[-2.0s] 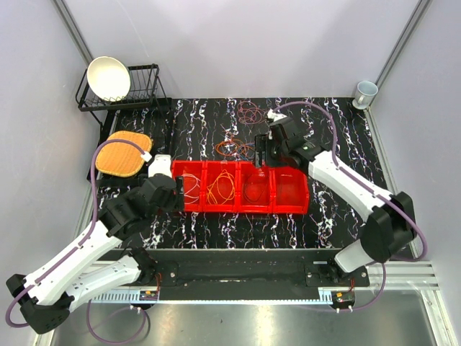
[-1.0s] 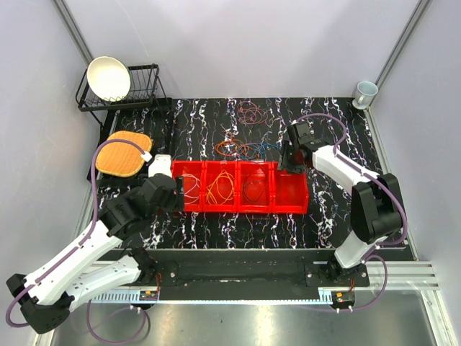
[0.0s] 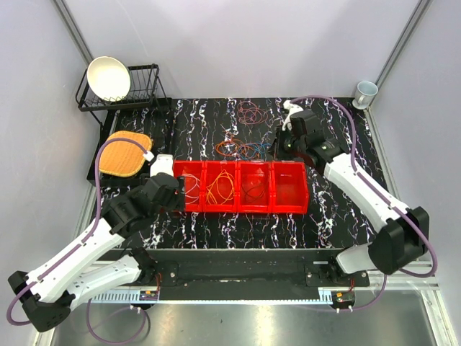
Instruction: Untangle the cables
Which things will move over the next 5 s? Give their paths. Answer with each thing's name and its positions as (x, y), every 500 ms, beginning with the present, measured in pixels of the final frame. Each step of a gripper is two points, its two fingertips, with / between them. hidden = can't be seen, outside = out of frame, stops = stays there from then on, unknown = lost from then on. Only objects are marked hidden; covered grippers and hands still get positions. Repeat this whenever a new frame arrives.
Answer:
brown cable: (256, 182) (256, 187) (255, 189) stops
robot's right gripper: (269, 152)/(269, 152) (269, 159)/(269, 159) (271, 165)/(271, 165) (267, 171)/(267, 171) (259, 171)/(259, 171) (256, 164)/(267, 163) (264, 183)/(276, 181) (263, 191)/(273, 190) (264, 192)/(268, 192) (260, 188)/(261, 187) (256, 184)/(258, 184)

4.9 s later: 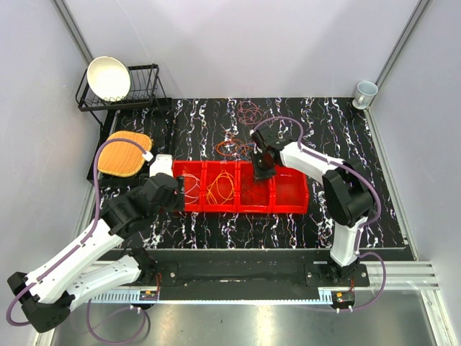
orange cable: (236, 148) (236, 148) (236, 148) (236, 148) (236, 148) (236, 148) (236, 147) (238, 137) (249, 116) (254, 114) (285, 83)
robot's left gripper: (159, 194)/(181, 195) (159, 194)/(181, 195) (164, 193)/(185, 195) (167, 187)/(188, 189) (163, 195)/(185, 198) (163, 195)/(185, 197) (163, 195)/(185, 197) (163, 195)/(185, 197) (163, 195)/(185, 198) (178, 188)/(198, 190) (226, 148)/(245, 153)
robot's right gripper: (255, 182)/(256, 182) (253, 174)/(266, 172) (261, 164)/(281, 163) (252, 142)/(273, 141) (233, 130)/(248, 129) (234, 143)/(248, 143) (238, 144)/(239, 144) (243, 130)/(243, 130) (264, 65)/(264, 65) (272, 72)/(272, 72) (311, 46)/(311, 46)

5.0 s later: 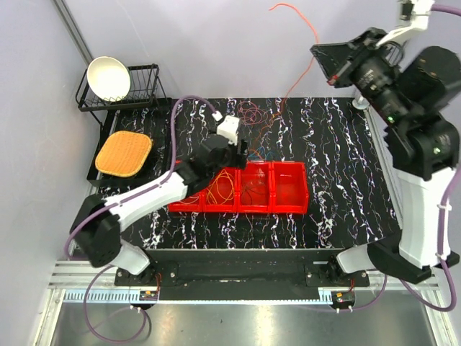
orange cable: (286, 81) (294, 89) (302, 99) (290, 102) (289, 113) (312, 122) (324, 148) (323, 135) (316, 127) (309, 135) (294, 164)
robot's left gripper: (229, 146)/(248, 152) (258, 135)/(271, 141) (269, 123)/(269, 123) (279, 53)/(279, 53) (298, 52)/(298, 52) (344, 59)/(344, 59) (360, 98)/(360, 98) (362, 87)/(362, 87) (347, 49)/(347, 49) (342, 75)/(342, 75) (315, 115)/(315, 115)
robot's right gripper: (314, 46)/(314, 46) (326, 57)/(326, 57) (325, 66)/(325, 66) (321, 78)/(321, 78) (321, 90)/(321, 90) (336, 97)/(336, 97) (350, 115)/(350, 115) (343, 114)/(343, 114) (341, 92)/(341, 92) (331, 100)/(331, 100) (313, 130)/(313, 130)

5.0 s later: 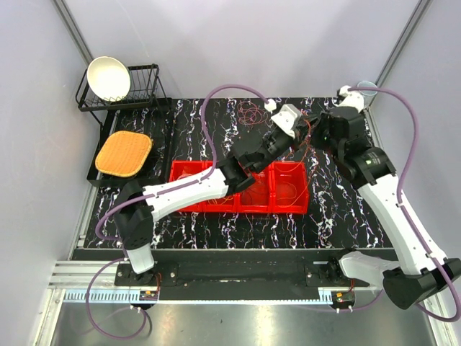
orange cable: (295, 164) (287, 169) (284, 174) (286, 181) (288, 184) (289, 182) (294, 183) stops
robot's left gripper: (315, 116)/(315, 116) (302, 127)/(302, 127) (290, 126)/(290, 126) (296, 138)/(296, 138) (295, 145)/(295, 145) (296, 146)/(296, 146) (286, 144)/(286, 144) (291, 147)/(291, 147) (294, 162)/(294, 162) (291, 162)/(293, 162) (274, 169)/(291, 168)
robot's right gripper: (313, 130)/(313, 130) (294, 142)/(294, 142) (282, 150)/(282, 150) (292, 172)/(292, 172) (296, 186)/(296, 186) (299, 177)/(299, 177) (293, 162)/(310, 169) (305, 157)/(323, 165) (311, 156)/(329, 164) (313, 160)/(329, 167) (309, 161)/(325, 169)

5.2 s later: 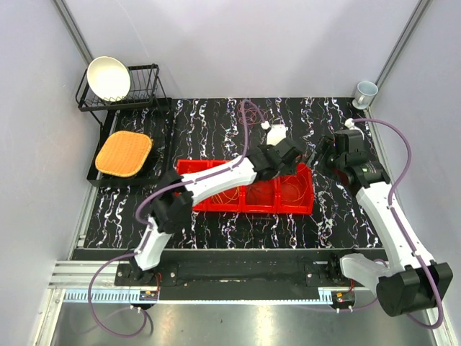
robot's left gripper: (271, 167)/(289, 166) (230, 168)/(252, 168) (179, 198)/(201, 196) (146, 203)/(172, 199) (141, 205)/(167, 201) (150, 203)/(176, 201) (150, 203)/(175, 201) (150, 203)/(175, 201) (148, 204)/(173, 202) stops
robot's right gripper: (307, 161)/(324, 170) (295, 156)/(310, 164) (290, 154)/(297, 159) (291, 156)/(291, 156) (289, 153)/(298, 159) (288, 158)/(295, 163) (290, 162)/(290, 162) (287, 178)/(287, 178) (283, 186)/(283, 186) (283, 175)/(293, 179) (290, 169)/(303, 173)

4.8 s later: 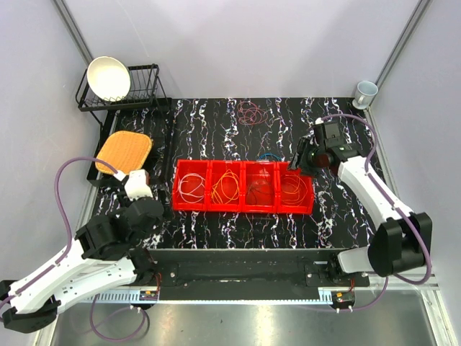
pink cable: (251, 113) (251, 113) (251, 113) (251, 113) (249, 114) (248, 107) (248, 86) (247, 74) (229, 125) (212, 145) (192, 167)
robot's right gripper: (288, 169)/(300, 173) (288, 163)/(302, 168) (269, 130)/(284, 135) (249, 114)/(262, 118) (245, 116)/(254, 121) (242, 112)/(242, 112) (242, 44)/(242, 44) (242, 54)/(242, 54) (225, 101)/(225, 101) (200, 130)/(200, 130) (185, 150)/(185, 150)

